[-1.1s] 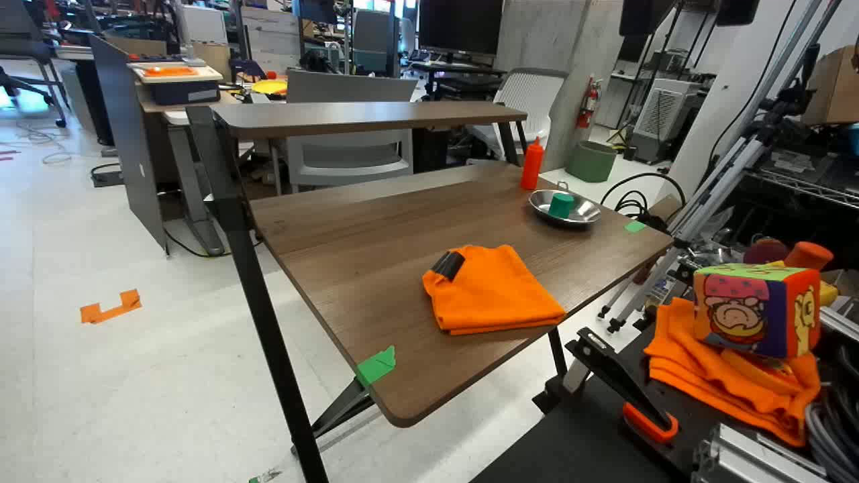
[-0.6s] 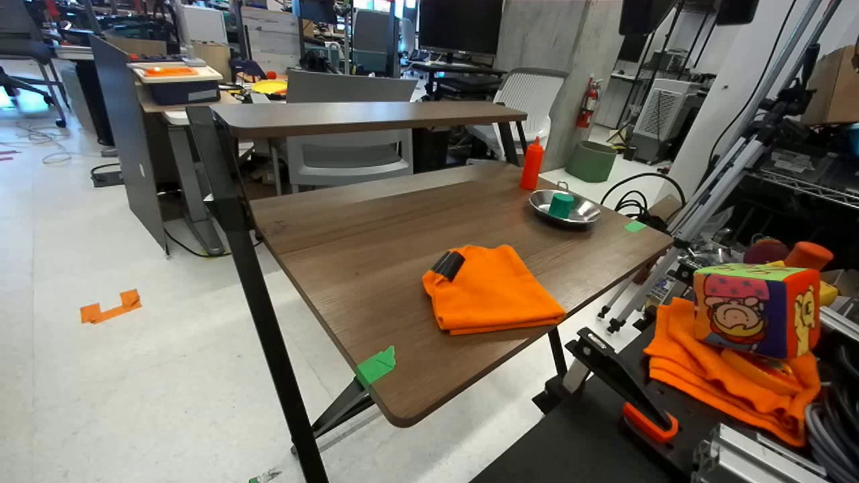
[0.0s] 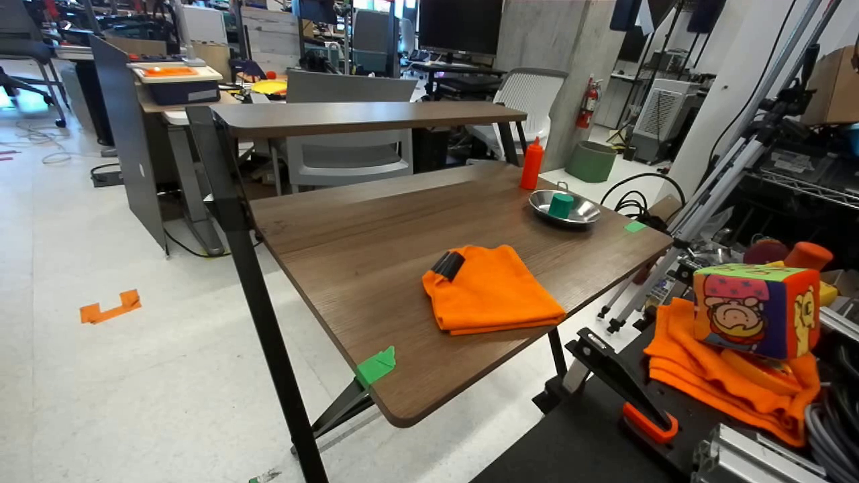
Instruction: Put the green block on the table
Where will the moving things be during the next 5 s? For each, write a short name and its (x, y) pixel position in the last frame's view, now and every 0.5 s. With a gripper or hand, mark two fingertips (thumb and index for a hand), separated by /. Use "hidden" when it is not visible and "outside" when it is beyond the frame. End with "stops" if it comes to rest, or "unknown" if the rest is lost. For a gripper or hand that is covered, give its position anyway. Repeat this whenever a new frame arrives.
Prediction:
green block: (561, 205) (561, 205) (561, 205) (561, 205) (561, 205) (553, 190) (540, 164) (527, 139) (487, 153) (473, 194) (471, 215)
robot gripper: (620, 28)/(699, 31) (624, 63)/(691, 73) (615, 99)/(673, 112) (585, 134)/(640, 147) (555, 170)/(606, 182) (536, 173)/(581, 184) (524, 156)/(559, 165) (512, 138)/(538, 146) (472, 152)/(501, 159) (456, 198)/(488, 204) (450, 221)/(486, 229)
human hand: outside outside (838, 220)/(821, 228) outside outside outside outside (782, 225)/(760, 244) (784, 250)/(768, 254) outside outside

